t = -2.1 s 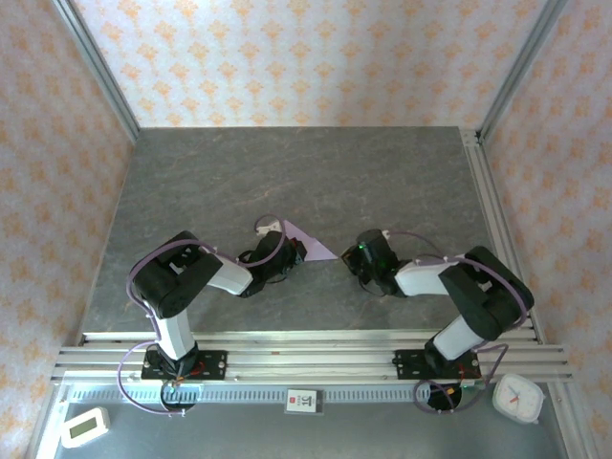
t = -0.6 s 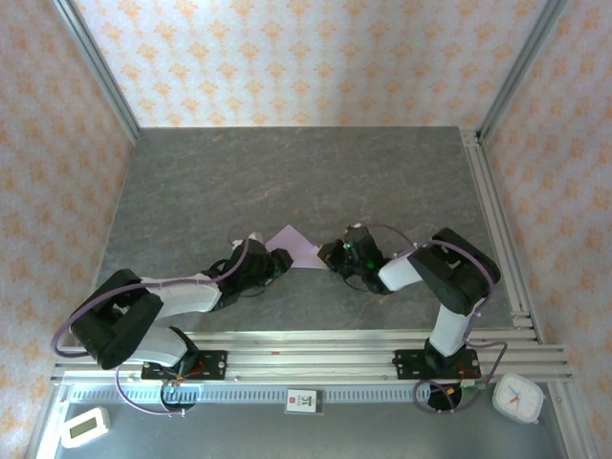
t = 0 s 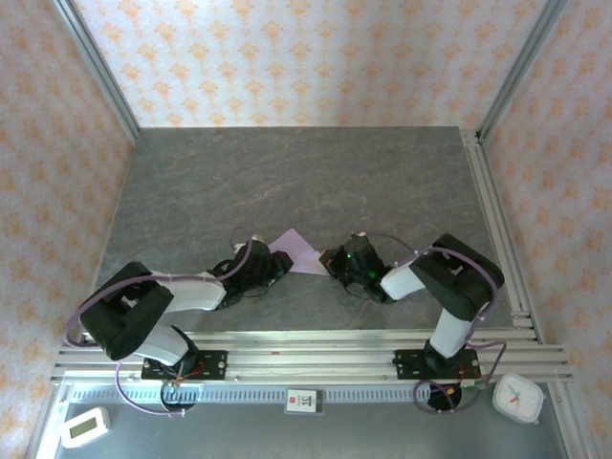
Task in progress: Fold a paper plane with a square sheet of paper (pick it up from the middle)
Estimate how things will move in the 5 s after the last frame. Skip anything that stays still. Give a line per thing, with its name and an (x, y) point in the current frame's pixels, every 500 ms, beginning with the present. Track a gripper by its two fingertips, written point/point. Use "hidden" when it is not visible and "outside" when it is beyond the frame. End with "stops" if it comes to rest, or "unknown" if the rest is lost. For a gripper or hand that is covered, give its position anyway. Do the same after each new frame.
robot's left gripper: (282, 268)/(290, 261) (285, 270)/(294, 262) (288, 269)/(295, 262) (287, 265)/(294, 259) (291, 262)/(293, 259) (287, 266)/(292, 262) (287, 267)/(287, 267) (293, 257)/(293, 257) (295, 259)/(295, 259) (293, 256)/(293, 256) (296, 254)/(296, 254)
robot's right gripper: (321, 259)/(321, 259) (321, 259)/(321, 259) (321, 259)/(321, 259) (321, 259)/(321, 259) (321, 259)/(321, 259) (321, 259)/(321, 259) (321, 259)/(321, 259) (321, 253)/(322, 253) (316, 251)/(325, 250) (310, 269)/(322, 265) (316, 264)/(328, 261)

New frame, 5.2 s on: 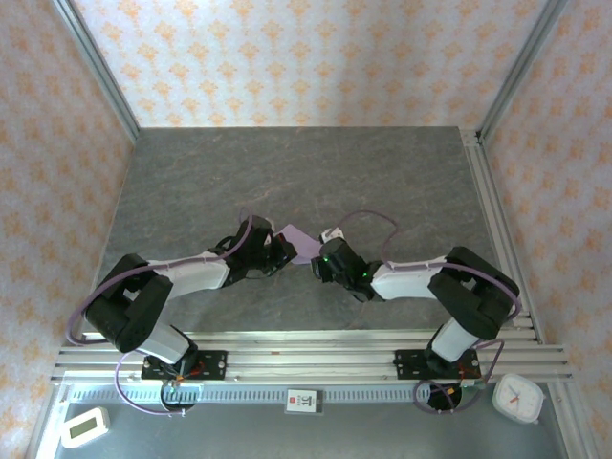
purple folded paper: (300, 247) (299, 245) (304, 234) stops
robot's left gripper: (296, 253)/(296, 253) (295, 247)/(297, 246) (286, 246)/(294, 239) (282, 250)/(292, 241) (287, 250)/(298, 240) (289, 242)/(301, 231) (288, 245)/(301, 234) (295, 240)/(305, 232) (298, 240)/(298, 240) (301, 241)/(301, 241) (303, 242)/(303, 241)
robot's right gripper: (317, 261)/(327, 258) (320, 258)/(320, 258) (311, 266)/(311, 266) (318, 244)/(318, 244) (317, 245)/(317, 245) (317, 247)/(317, 247) (317, 247)/(317, 247) (317, 247)/(317, 247) (317, 247)/(317, 247) (316, 249)/(326, 250) (313, 258)/(325, 256)

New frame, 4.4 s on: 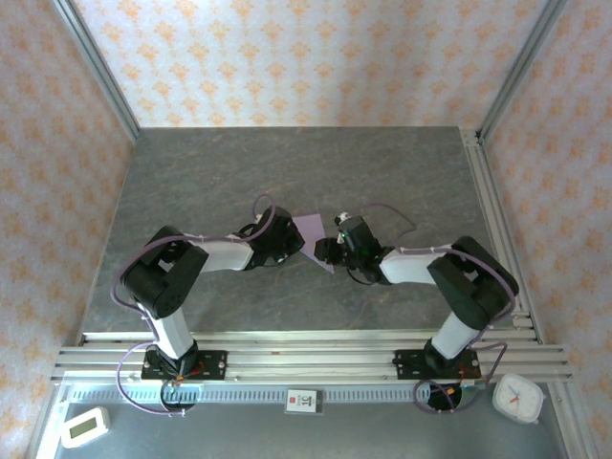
robot's left gripper: (301, 241)/(301, 241) (303, 242)/(303, 242) (303, 244)/(303, 244) (301, 247)/(301, 247) (300, 244)/(300, 243) (299, 238)/(299, 238) (300, 239)/(300, 239) (300, 239)/(300, 239) (299, 239)/(303, 235) (292, 234)/(302, 224) (296, 228)/(307, 218)
robot's right gripper: (317, 248)/(325, 249) (314, 260)/(325, 258) (312, 260)/(323, 258) (313, 258)/(327, 255) (313, 255)/(332, 250) (309, 257)/(327, 251) (313, 257)/(326, 253) (318, 254)/(321, 254) (318, 254)/(318, 254) (320, 259)/(320, 259) (316, 257)/(316, 257)

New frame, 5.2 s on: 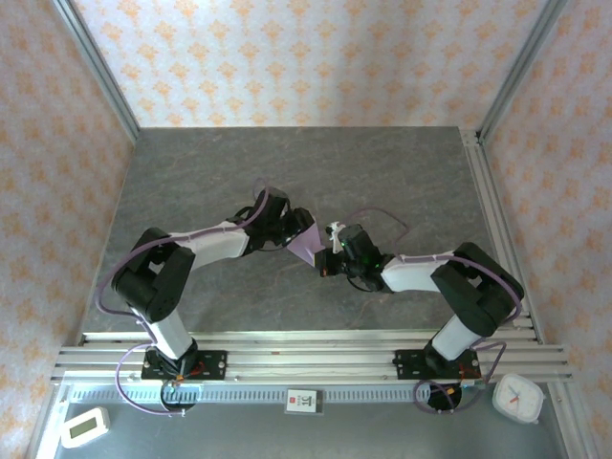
robot's left gripper: (299, 231)/(311, 221) (304, 235)/(309, 232) (305, 239)/(305, 239) (301, 244)/(302, 244) (303, 244)/(303, 244) (303, 244)/(303, 244) (297, 244)/(308, 233) (285, 231)/(296, 223) (295, 244)/(295, 244) (311, 249)/(311, 249) (318, 245)/(318, 245)

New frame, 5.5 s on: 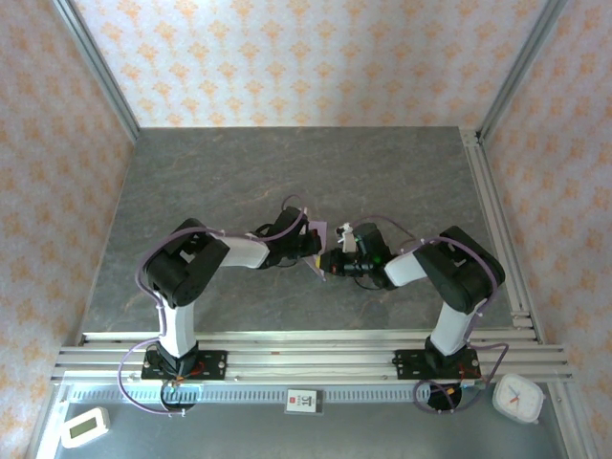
purple folded paper: (313, 245) (309, 241) (306, 239) (304, 239) (302, 239) stops
robot's left gripper: (318, 242)/(318, 242) (314, 237)/(314, 237) (314, 237)/(314, 237) (312, 238)/(313, 238) (303, 225)/(303, 224) (301, 227)/(302, 227) (301, 228)/(301, 228) (299, 230)/(299, 230) (297, 229)/(297, 229) (296, 231)/(297, 231) (290, 224)/(293, 223)
robot's right gripper: (317, 265)/(317, 265) (331, 255)/(335, 256) (314, 252)/(314, 252) (314, 260)/(314, 260) (315, 259)/(315, 259) (316, 259)/(316, 259) (308, 241)/(308, 241) (325, 248)/(325, 248) (299, 246)/(299, 246) (305, 253)/(305, 253) (308, 254)/(308, 254)

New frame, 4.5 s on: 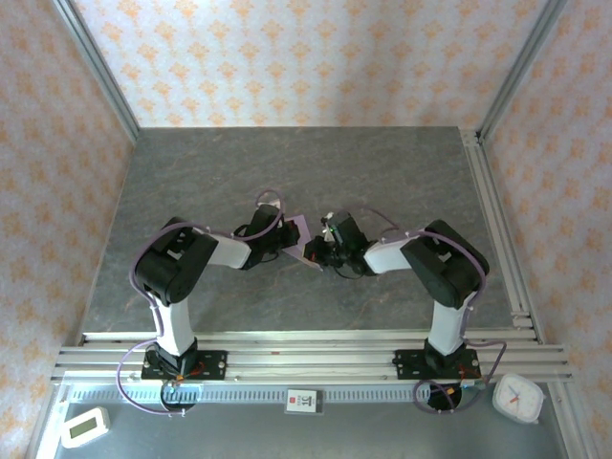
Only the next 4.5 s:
robot's left gripper: (297, 231)/(297, 231) (289, 224)/(292, 223) (274, 217)/(276, 216) (304, 230)/(306, 229) (308, 233)/(309, 233) (308, 233)/(308, 233) (303, 230)/(303, 230) (302, 231)/(302, 231) (303, 230)/(303, 230) (301, 236)/(302, 236)
robot's right gripper: (305, 253)/(305, 253) (308, 254)/(308, 254) (309, 255)/(309, 255) (309, 255)/(309, 255) (312, 261)/(312, 261) (319, 274)/(319, 274) (327, 282)/(327, 282) (306, 259)/(306, 259) stops

